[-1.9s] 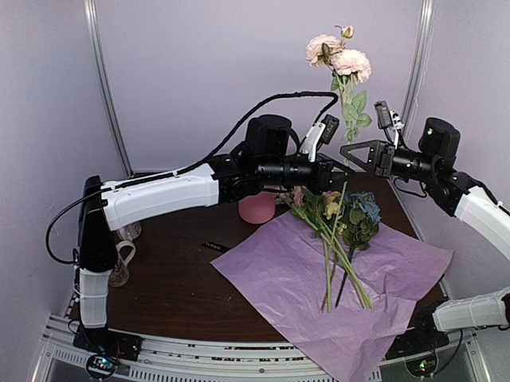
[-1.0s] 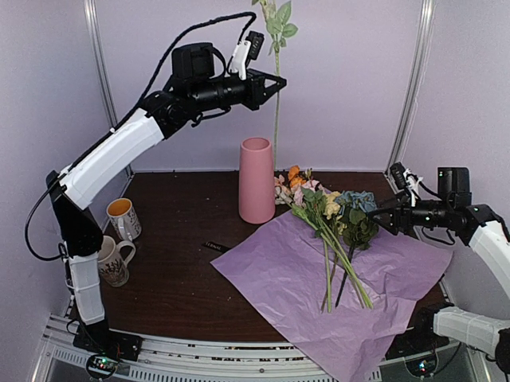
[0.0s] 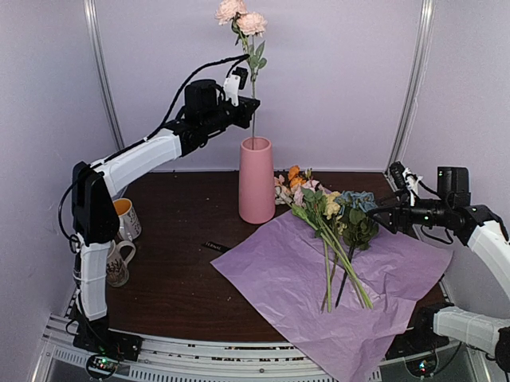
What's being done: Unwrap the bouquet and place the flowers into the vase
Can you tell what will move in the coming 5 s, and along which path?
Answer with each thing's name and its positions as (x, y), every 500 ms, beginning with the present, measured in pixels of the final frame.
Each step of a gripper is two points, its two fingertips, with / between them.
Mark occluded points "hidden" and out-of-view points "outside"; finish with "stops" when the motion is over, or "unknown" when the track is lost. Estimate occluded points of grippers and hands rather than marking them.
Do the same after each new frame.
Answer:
pale peach rose stem: (250, 68) (253, 115) (264, 113) stops
pink peony stem: (325, 231) (325, 231) (325, 231) (325, 231) (325, 231) (327, 228) (334, 179) (342, 160) (347, 128) (344, 133) (343, 136)
robot's left gripper: (258, 104)/(258, 104) (244, 127)/(269, 135) (209, 121)/(238, 125) (213, 192)/(239, 206) (226, 214)/(249, 229) (228, 211)/(251, 225) (231, 209)/(255, 223) (279, 176)/(304, 190) (328, 160)/(344, 167) (316, 161)/(331, 167) (340, 151)/(350, 156)
robot's right gripper: (369, 213)/(377, 202) (369, 213)/(377, 201) (374, 208)/(383, 201) (339, 217)/(345, 212) (319, 225)/(325, 221) (320, 226)/(322, 225) (334, 184)/(335, 184) (341, 165)/(341, 165) (346, 131)/(346, 131) (342, 146)/(342, 146) (339, 149)/(339, 149)

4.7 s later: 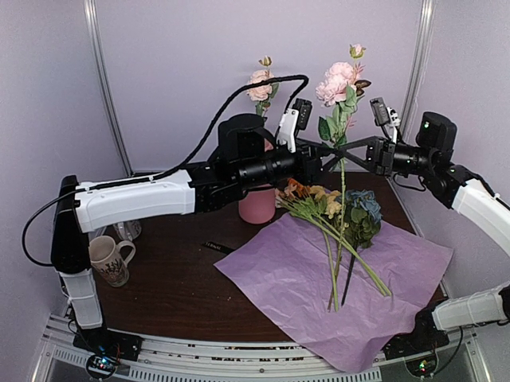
pink peony stem: (342, 137) (343, 134) (345, 132) (303, 81) (262, 48) (258, 67) (268, 100) (275, 116) stops
robot's left gripper: (329, 150)/(341, 155) (339, 153)/(351, 158) (347, 162)/(347, 162) (318, 108)/(318, 109) (254, 37)/(254, 37) (259, 75)/(260, 75) (247, 132)/(261, 135) (217, 125)/(233, 129) (226, 183)/(240, 191) (235, 205)/(248, 213) (231, 209)/(245, 217)
robot's right gripper: (340, 149)/(339, 149) (340, 145)/(340, 145) (341, 140)/(341, 139) (376, 178)/(381, 166) (372, 208)/(381, 197) (372, 208)/(381, 197) (372, 208)/(381, 197) (372, 206)/(382, 196) (370, 206)/(378, 200) (330, 222)/(338, 212) (319, 228)/(327, 218)

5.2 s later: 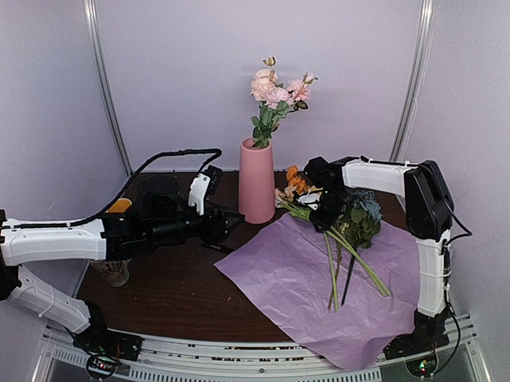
white poppy stem: (330, 232) (331, 229) (344, 208) (358, 181) (353, 181) (348, 180) (341, 180) (251, 81) (236, 68) (221, 60) (237, 66)
robot's left gripper: (230, 210)/(243, 217) (230, 210)/(243, 217) (233, 213)/(246, 221) (260, 185)/(276, 191) (324, 168)/(342, 175) (348, 172)/(352, 174) (347, 175)/(348, 175) (248, 43)/(249, 43) (231, 30)/(232, 30) (207, 4)/(208, 4) (230, 29)/(231, 29)
robot's right gripper: (319, 230)/(325, 222) (320, 226)/(320, 225) (334, 190)/(335, 189) (354, 195)/(355, 195) (349, 190)/(349, 190) (345, 198)/(345, 197) (358, 199)/(358, 186) (365, 209)/(373, 199) (364, 212)/(372, 200) (363, 214)/(370, 203) (362, 216)/(370, 205)

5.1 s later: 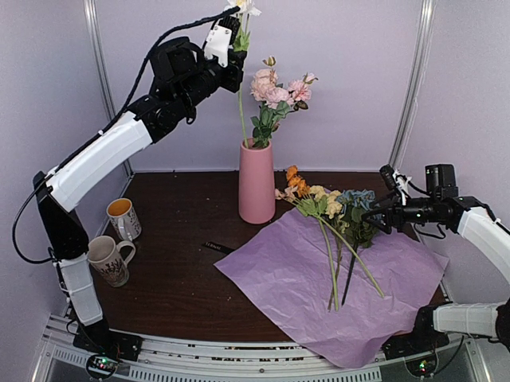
white poppy stem: (241, 68) (258, 90) (262, 101) (256, 101) (248, 101) stops
peach poppy stem: (327, 232) (327, 232) (327, 232) (327, 232) (327, 232) (326, 232) (323, 232) (322, 232) (323, 230) (333, 216) (345, 170)
robot's left gripper: (244, 54)/(244, 54) (256, 107)/(258, 108) (239, 134)/(262, 143) (212, 160)/(236, 170) (227, 193)/(249, 206) (228, 195)/(250, 207) (228, 196)/(250, 207) (227, 199)/(248, 210) (226, 200)/(247, 211) (225, 201)/(247, 212) (260, 178)/(280, 188)
robot's right gripper: (362, 217)/(370, 205) (362, 219)/(369, 207) (361, 221)/(368, 210) (364, 215)/(371, 209) (342, 220)/(348, 214) (335, 235)/(341, 230) (331, 232)/(336, 227) (327, 229)/(332, 223) (327, 235)/(330, 232) (340, 207)/(341, 207) (353, 201)/(354, 201)

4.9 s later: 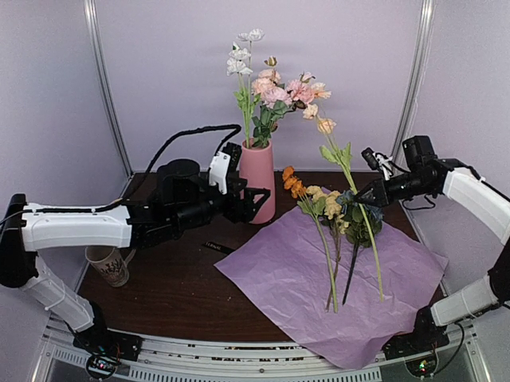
peach poppy stem: (346, 174) (341, 158) (341, 159) (342, 160) (337, 158) (328, 152) (281, 105) (236, 57) (245, 68) (259, 92) (273, 103)
robot's left gripper: (248, 182)/(270, 193) (327, 170)/(337, 175) (343, 170)/(348, 173) (336, 176)/(343, 180) (338, 172)/(345, 175) (347, 177)/(347, 177) (253, 60)/(253, 60) (233, 11)/(234, 11) (249, 59)/(249, 60) (251, 110)/(257, 112) (224, 147)/(252, 158)
robot's right gripper: (356, 198)/(356, 197) (350, 195)/(350, 194) (345, 202)/(345, 201) (345, 203)/(345, 202) (344, 202)/(344, 201) (352, 204)/(352, 193) (366, 216)/(372, 206) (365, 218)/(372, 207) (365, 219)/(371, 208) (364, 222)/(370, 212) (363, 223)/(369, 213)

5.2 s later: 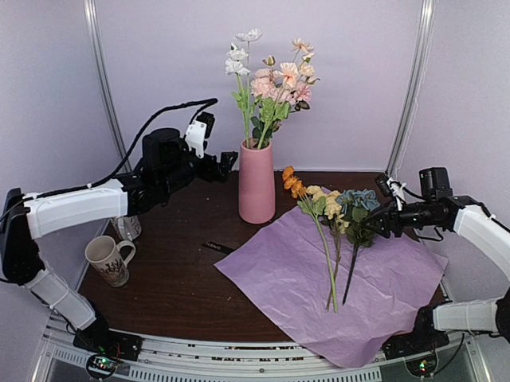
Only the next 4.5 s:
orange poppy stem: (316, 227) (316, 227) (317, 227) (315, 223) (338, 189) (355, 162) (357, 155) (357, 155) (336, 135) (268, 84)
robot's left gripper: (209, 145)/(238, 157) (207, 193)/(236, 213) (187, 199)/(222, 207) (181, 202)/(216, 208) (211, 192)/(243, 203) (314, 159)/(334, 168) (350, 160)/(362, 165) (360, 164)/(360, 164) (342, 177)/(342, 177) (257, 72)/(257, 72)
robot's right gripper: (362, 224)/(368, 216) (330, 230)/(335, 225) (324, 249)/(332, 244) (327, 243)/(328, 243) (352, 204)/(353, 204) (359, 196)/(359, 196) (358, 199)/(358, 199) (356, 205)/(357, 205) (368, 203)/(368, 197) (370, 205)/(371, 199)

